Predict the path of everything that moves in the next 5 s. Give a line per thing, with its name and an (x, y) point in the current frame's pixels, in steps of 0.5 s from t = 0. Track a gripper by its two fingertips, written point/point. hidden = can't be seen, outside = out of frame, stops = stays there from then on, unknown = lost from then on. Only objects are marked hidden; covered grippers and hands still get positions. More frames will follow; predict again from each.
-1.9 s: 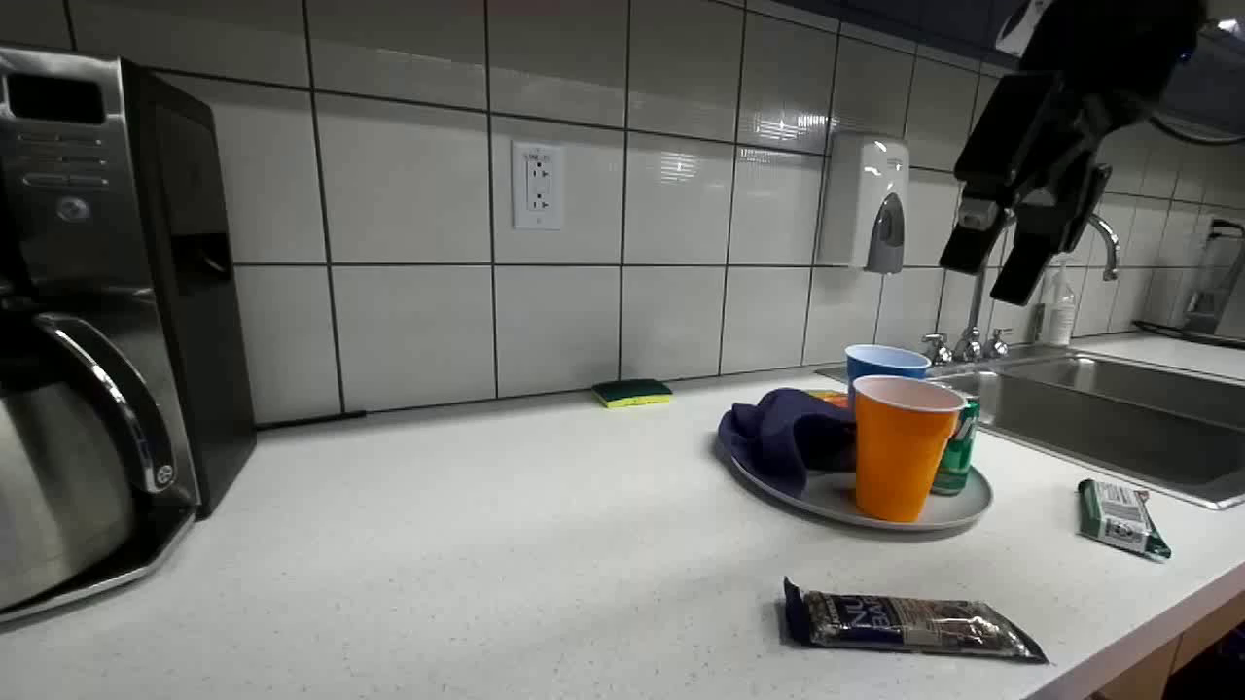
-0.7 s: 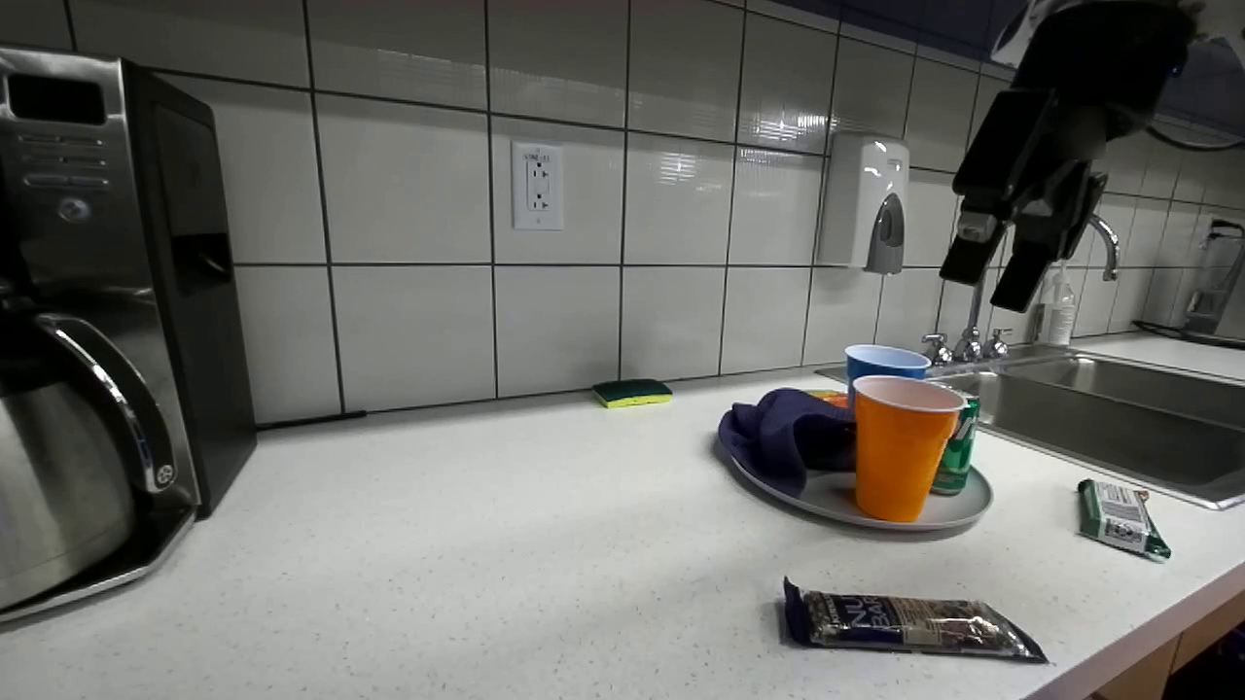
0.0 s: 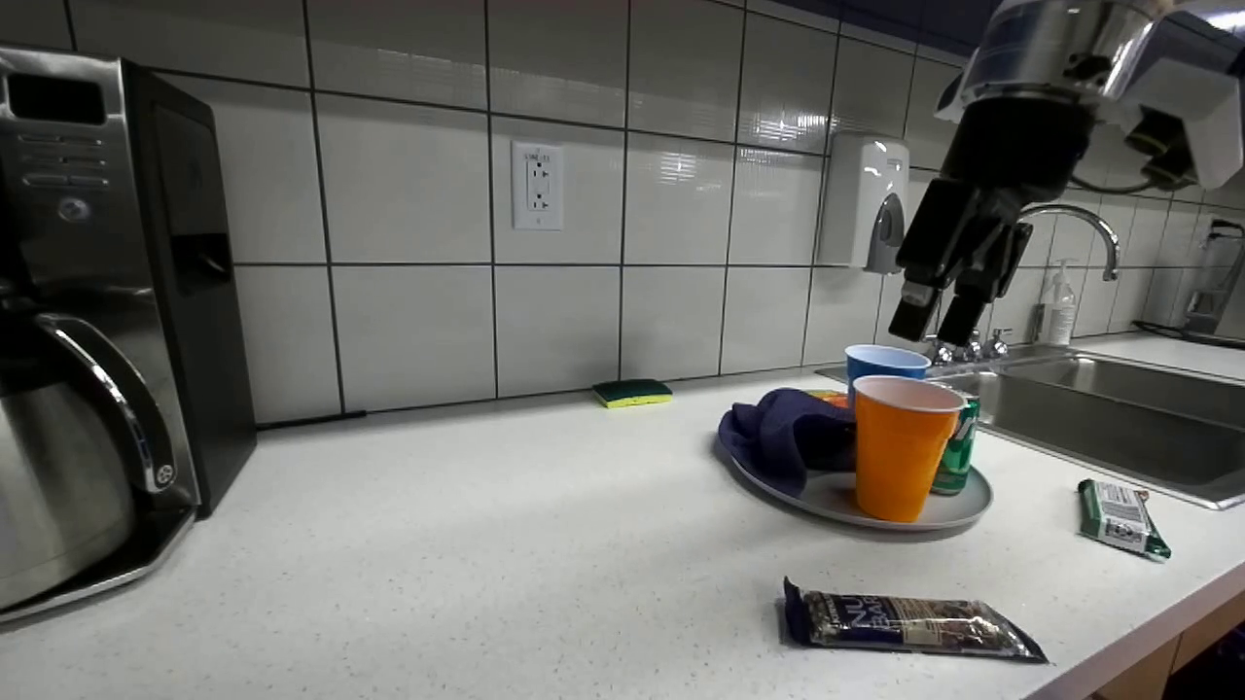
orange plastic cup: (901, 447) (901, 447) (901, 447) (897, 446) (881, 439) (883, 436) (876, 409) (837, 400) (773, 412) (731, 439) (709, 449)
gripper: (944, 342)/(908, 340) (897, 366)/(858, 373) (874, 393)/(836, 405) (863, 412)/(836, 423) (856, 419)/(851, 421) (866, 400)/(864, 401) (865, 370)/(864, 371) (826, 356)/(824, 357) (758, 372)/(756, 373) (712, 411)/(710, 414) (694, 425)/(693, 427)

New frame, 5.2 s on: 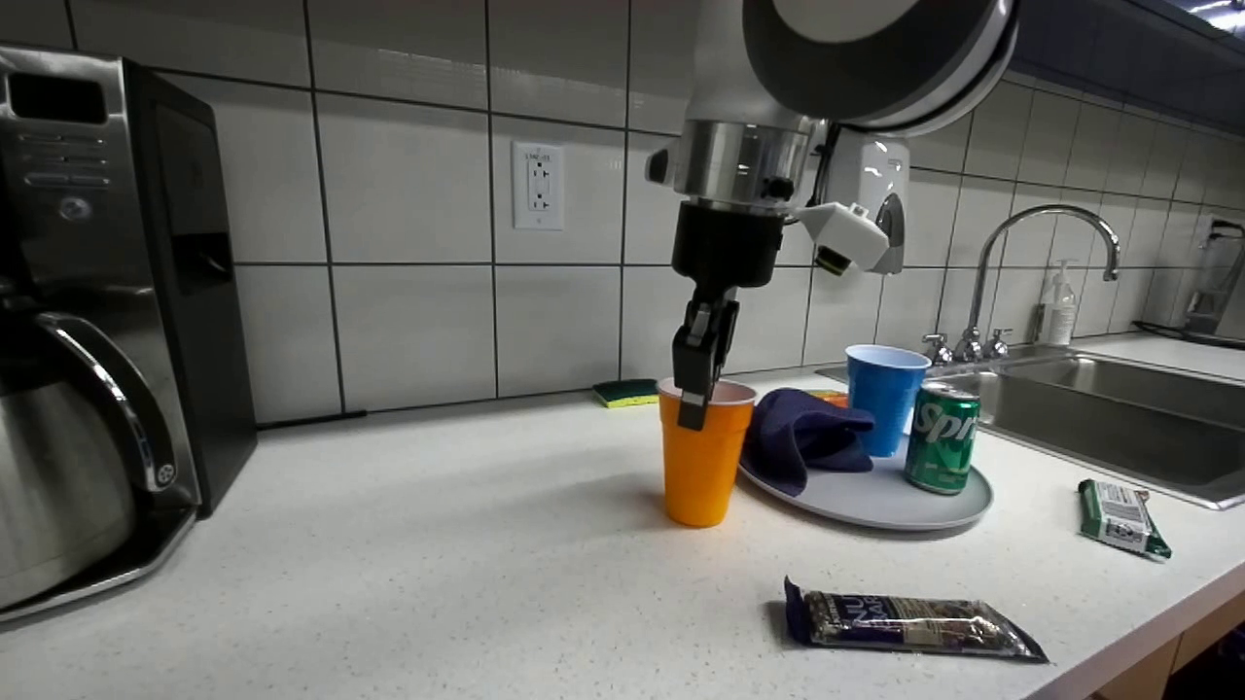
gripper: (691, 419)/(689, 425) (696, 394)/(683, 424) (707, 341)/(682, 373) (752, 302)/(724, 323) (842, 289)/(812, 302) (923, 294)/(884, 297) (988, 306)/(942, 310) (993, 313)/(946, 317) (992, 347)/(944, 352) (1000, 373)/(949, 384) (993, 389)/(940, 400)

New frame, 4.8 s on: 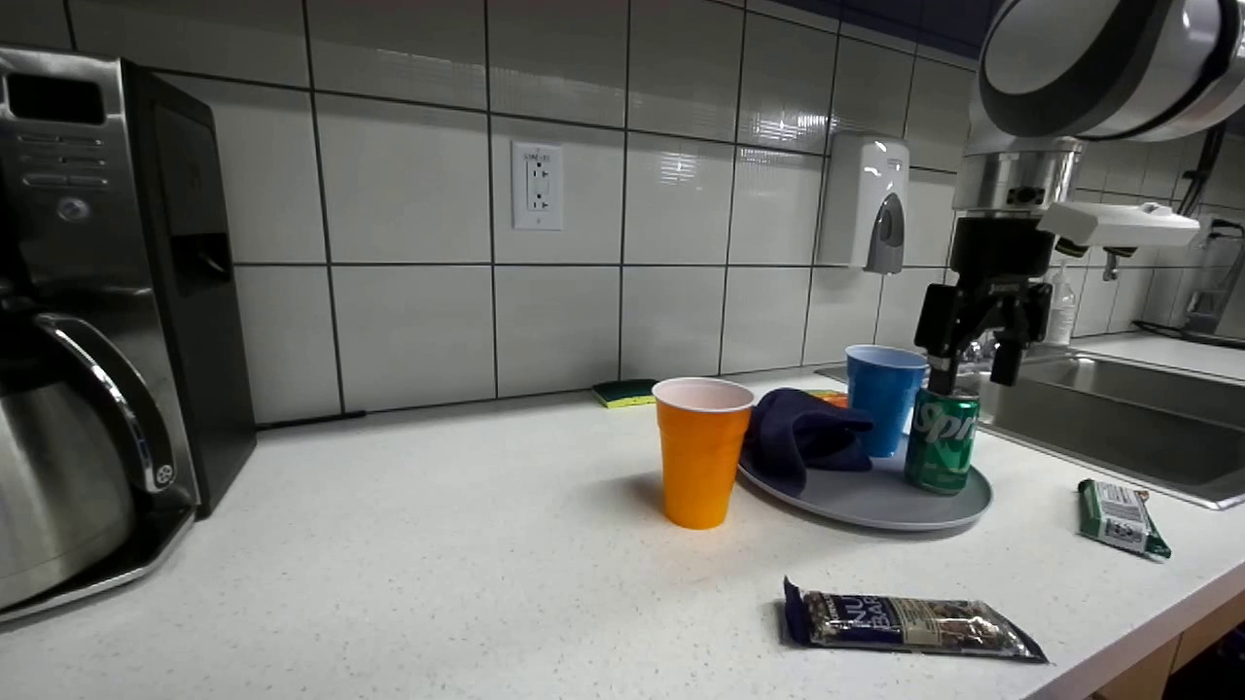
gripper: (997, 383)/(944, 394) (988, 394)/(935, 406) (984, 399)/(932, 412) (974, 412)/(939, 420) (972, 411)/(938, 420) (968, 391)/(933, 399) (970, 382)/(935, 389) (970, 381)/(935, 389) (969, 378)/(934, 385) (967, 361)/(932, 368) (981, 357)/(935, 365)

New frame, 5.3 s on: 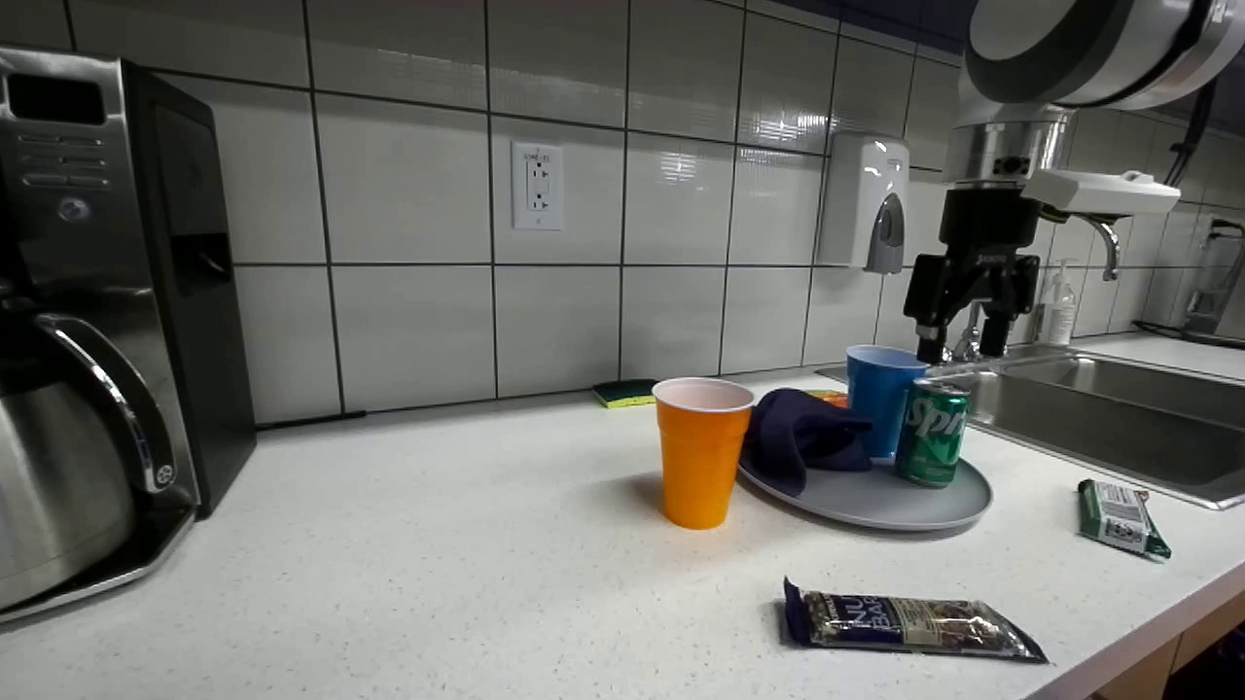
green Sprite can: (932, 434) (932, 434) (932, 434) (932, 434) (932, 434) (932, 434) (931, 433) (926, 426) (920, 405) (927, 382) (945, 371)
gripper: (985, 354)/(933, 363) (980, 372)/(928, 382) (975, 393)/(923, 405) (972, 404)/(921, 416) (971, 412)/(920, 424) (967, 413)/(917, 426) (954, 422)/(920, 431) (947, 420)/(913, 429) (937, 396)/(904, 404) (947, 373)/(913, 380) (967, 360)/(932, 366)

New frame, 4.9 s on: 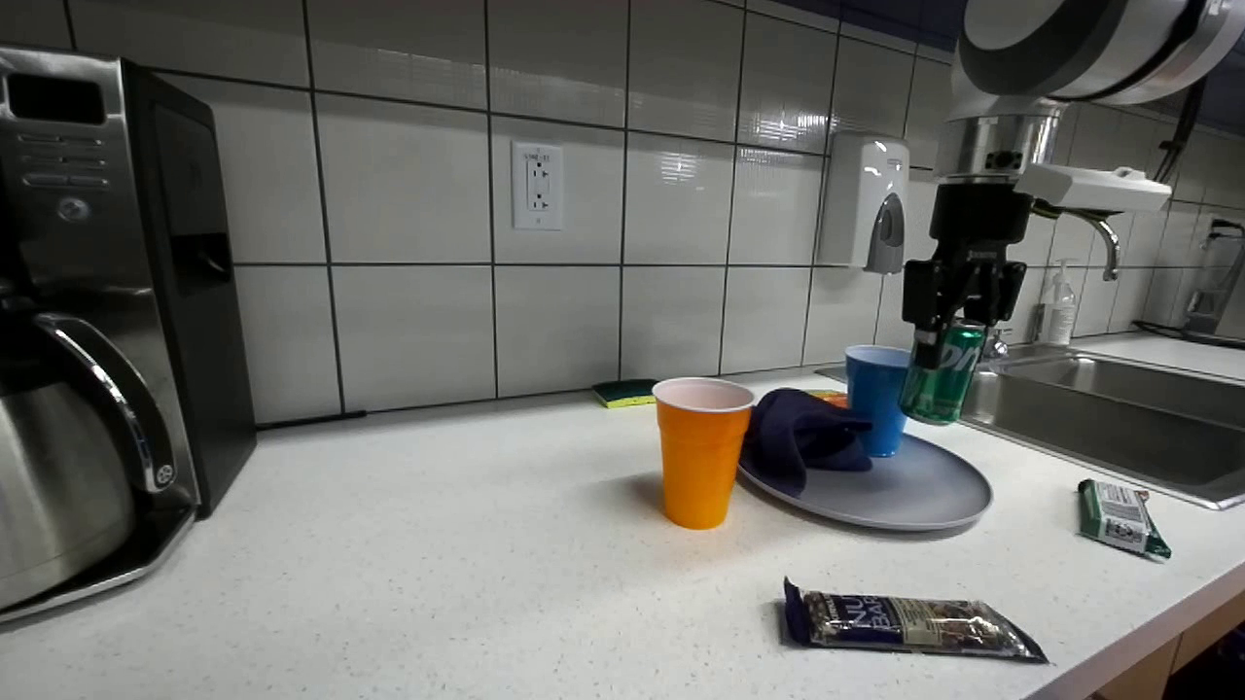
green Sprite can: (941, 371) (969, 366) (993, 378) (1016, 392) (1021, 405) (1014, 414) stops
gripper: (964, 361)/(930, 367) (993, 357)/(956, 362) (1038, 361)/(997, 365) (1060, 382)/(1016, 387) (1046, 400)/(1002, 405) (1040, 409)/(996, 415) (1044, 412)/(996, 418) (1046, 394)/(980, 402) (1024, 345)/(960, 352) (989, 325)/(928, 332) (967, 333)/(907, 339)

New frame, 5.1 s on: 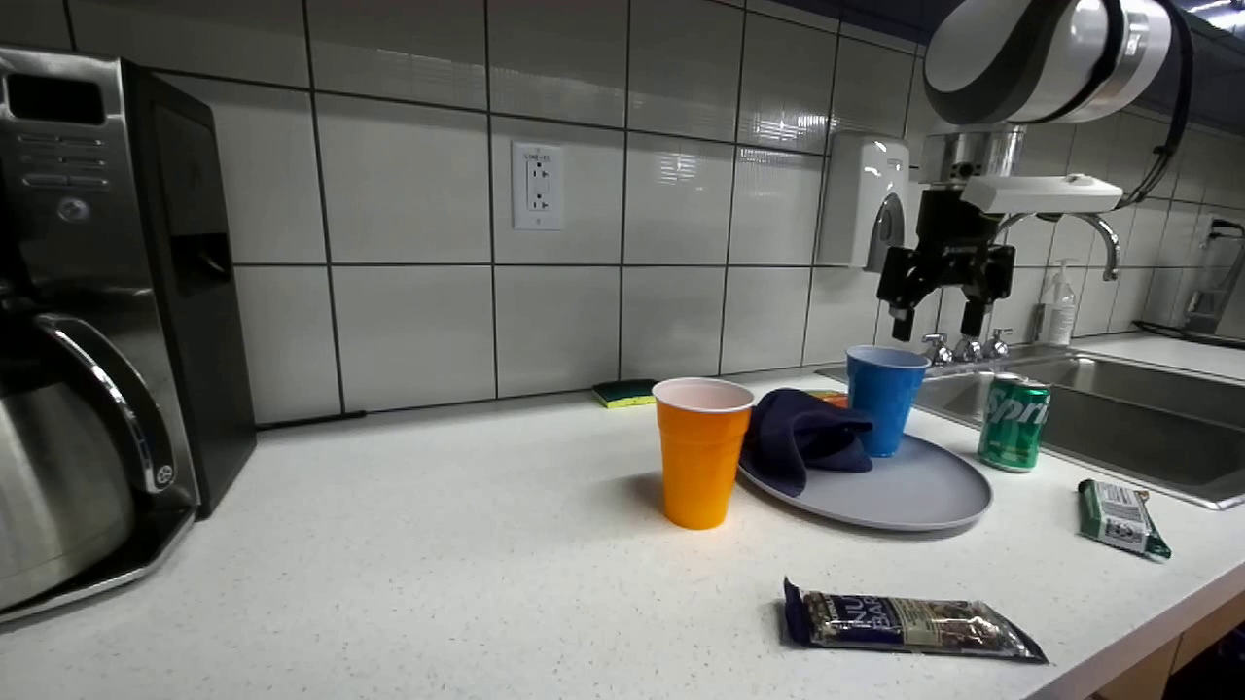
blue plastic cup: (883, 399) (883, 399) (883, 399) (883, 399) (884, 399) (885, 399) (886, 400) (877, 393) (880, 378) (898, 367) (920, 364)
gripper: (966, 334)/(905, 341) (955, 354)/(896, 361) (954, 358)/(895, 366) (954, 364)/(895, 371) (952, 376)/(894, 384) (933, 389)/(908, 393) (915, 388)/(912, 389) (904, 383)/(902, 383) (908, 368)/(905, 368) (928, 358)/(925, 358) (951, 357)/(947, 357)

